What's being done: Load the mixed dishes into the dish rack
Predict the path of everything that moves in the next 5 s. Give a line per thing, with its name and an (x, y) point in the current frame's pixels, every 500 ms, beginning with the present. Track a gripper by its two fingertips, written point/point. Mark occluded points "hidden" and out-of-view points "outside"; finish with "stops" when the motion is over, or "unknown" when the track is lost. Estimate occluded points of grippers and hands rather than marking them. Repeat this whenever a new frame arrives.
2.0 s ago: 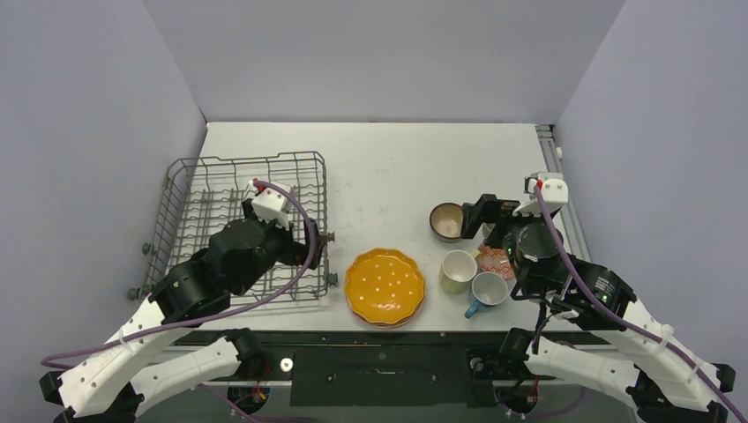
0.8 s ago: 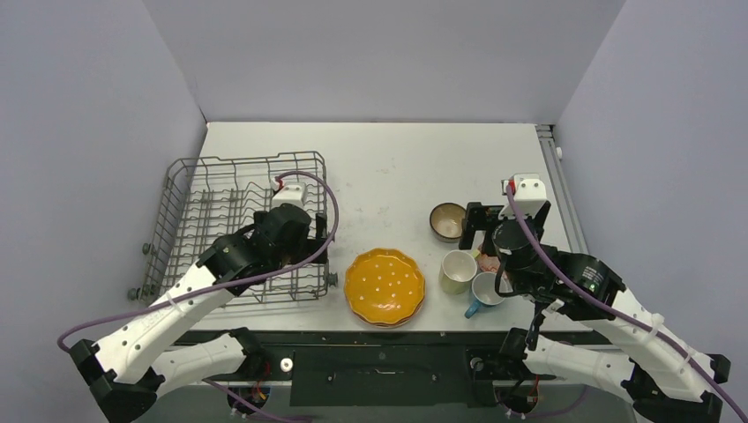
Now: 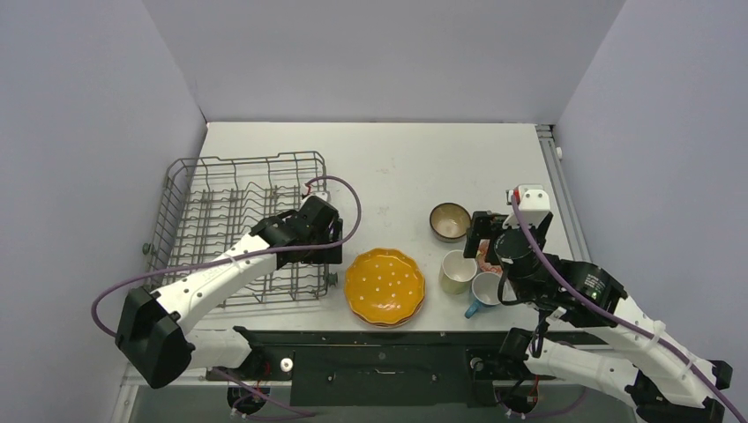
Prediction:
grey wire dish rack: (240, 228) (240, 228) (240, 228) (247, 218) (265, 200) (284, 188) (307, 183) (322, 179) stops
robot's left gripper: (307, 256)/(335, 257) (314, 258)/(327, 258) (325, 259)/(327, 259) (332, 242)/(334, 242) (345, 216)/(347, 216) (367, 201)/(369, 201) (392, 198)/(394, 198) (402, 199)/(404, 199) (406, 195)/(422, 197) (402, 183)/(425, 187) (362, 178)/(394, 186)
robot's right gripper: (468, 229)/(510, 228) (469, 231)/(510, 231) (468, 234)/(508, 233) (466, 236)/(505, 234) (466, 237)/(504, 235) (472, 237)/(510, 236) (477, 240)/(515, 239) (483, 243)/(521, 242) (484, 243)/(522, 242) (484, 243)/(521, 241) (470, 238)/(509, 233)

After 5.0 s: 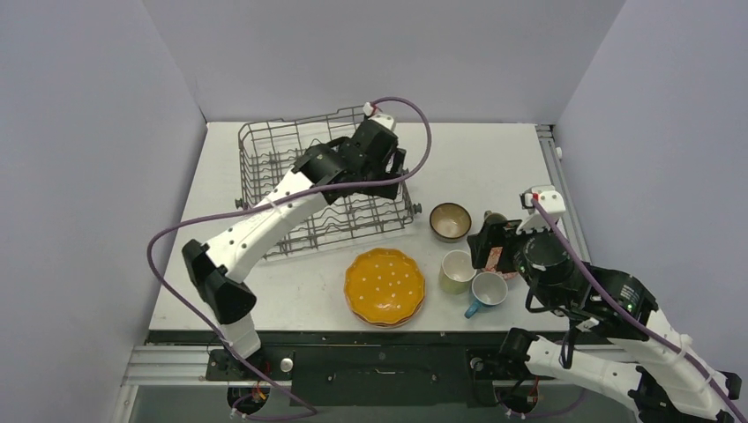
brown bowl with beige inside: (450, 221) (450, 221) (450, 221) (450, 221) (450, 221) (450, 221) (450, 221) (448, 220) (444, 219) (425, 226) (386, 246)
robot's left gripper: (356, 179)/(389, 187) (297, 218)/(334, 224) (286, 244)/(323, 254) (288, 251)/(322, 263) (293, 255)/(326, 267) (293, 255)/(326, 267) (293, 255)/(326, 267) (293, 255)/(326, 266) (293, 255)/(326, 266) (286, 251)/(320, 260) (259, 248)/(296, 248)
robot's right gripper: (469, 237)/(507, 232) (444, 232)/(478, 225) (425, 231)/(453, 222) (425, 231)/(445, 225) (427, 229)/(440, 226) (429, 228)/(436, 226) (432, 224)/(436, 223) (435, 223)/(437, 222) (430, 216)/(433, 215) (405, 235)/(408, 234) (363, 265)/(367, 263)

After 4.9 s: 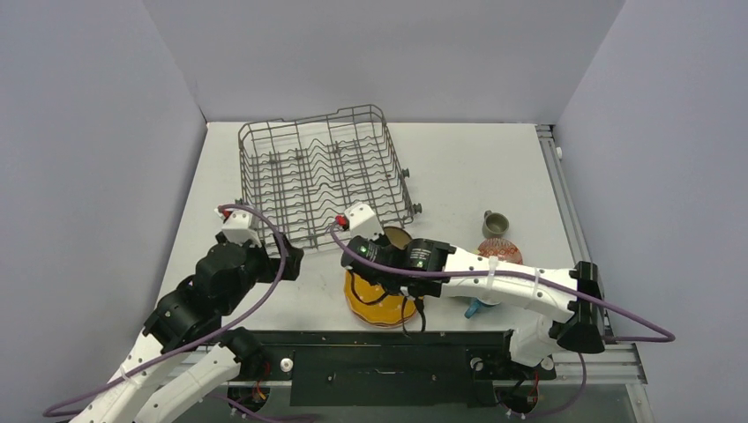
brown bowl with beige inside: (392, 244) (345, 258) (318, 275) (312, 284) stops
robot's left gripper: (264, 248)/(301, 250) (231, 251)/(268, 243) (197, 263)/(230, 246) (191, 265)/(224, 245) (191, 265)/(225, 245) (191, 265)/(225, 245) (193, 264)/(227, 244) (204, 257)/(241, 239) (216, 235)/(258, 221) (217, 229)/(254, 216) (224, 221)/(255, 210)
robot's right gripper: (371, 261)/(374, 258) (322, 277)/(325, 275) (302, 291)/(305, 288) (299, 297)/(302, 295) (296, 297)/(299, 294) (291, 299)/(296, 295) (293, 303)/(303, 293) (294, 293)/(310, 281) (341, 285)/(358, 273) (375, 278)/(392, 266) (381, 282)/(397, 271)

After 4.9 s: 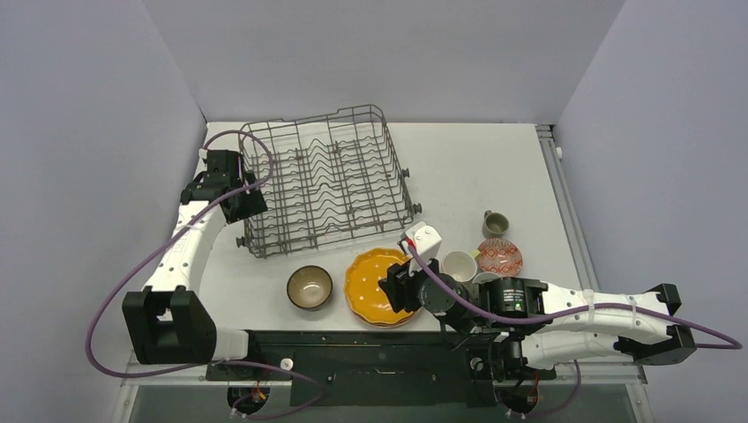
grey wire dish rack: (324, 179) (324, 179) (327, 178) (339, 174) (355, 170) (377, 166) stops
robot's left gripper: (224, 222)/(256, 211) (229, 219)/(253, 212) (240, 218)/(251, 215) (257, 211)/(259, 211) (277, 203)/(279, 203) (299, 189)/(301, 189) (300, 184)/(305, 185) (286, 169)/(309, 174) (274, 165)/(307, 168) (267, 203)/(303, 201) (271, 257)/(305, 250)
robot's right gripper: (381, 281)/(397, 270) (383, 283)/(396, 273) (384, 286)/(395, 278) (386, 286)/(395, 279) (394, 285)/(403, 279) (399, 285)/(408, 279) (402, 283)/(414, 276) (397, 278)/(411, 270) (404, 268)/(424, 259) (410, 263)/(432, 254) (409, 266)/(430, 257)

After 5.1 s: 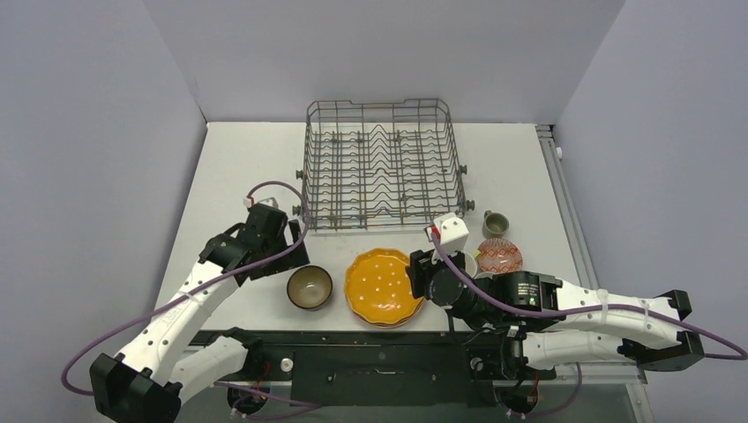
brown bowl with beige inside: (310, 286) (310, 286) (310, 286) (316, 285) (320, 284) (320, 284) (318, 285) (322, 276) (338, 266) (349, 256) (353, 252)
robot's left gripper: (272, 269)/(305, 260) (277, 291)/(305, 276) (289, 295)/(307, 285) (296, 295)/(306, 290) (301, 294)/(303, 293) (300, 293)/(302, 292) (297, 295)/(299, 294) (301, 285)/(303, 284) (319, 273)/(321, 272) (332, 262)/(334, 261) (338, 256)/(339, 255)
robot's right gripper: (408, 266)/(429, 258) (407, 270)/(427, 262) (404, 271)/(424, 263) (401, 274)/(419, 266) (401, 271)/(418, 263) (401, 271)/(419, 263) (406, 269)/(424, 262) (406, 271)/(429, 263) (394, 269)/(426, 260) (374, 265)/(406, 259) (358, 259)/(385, 260)

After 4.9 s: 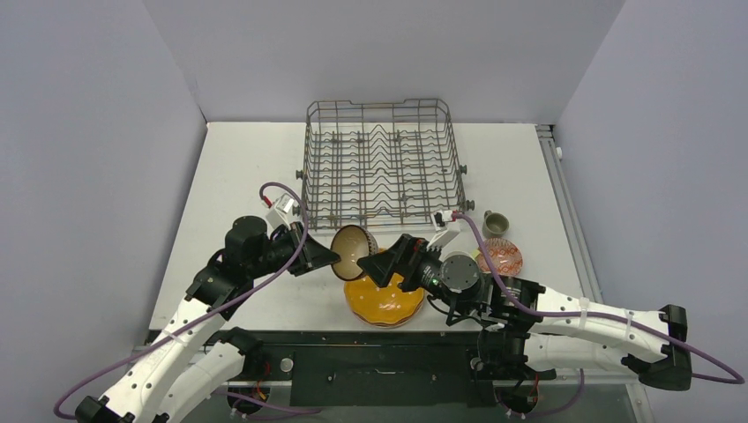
robot's right gripper: (359, 259)/(387, 259) (359, 252)/(384, 257) (358, 251)/(383, 257) (358, 251)/(380, 256) (357, 248)/(376, 252) (357, 247)/(376, 251) (357, 247)/(377, 251) (361, 248)/(381, 252) (366, 247)/(386, 251) stops

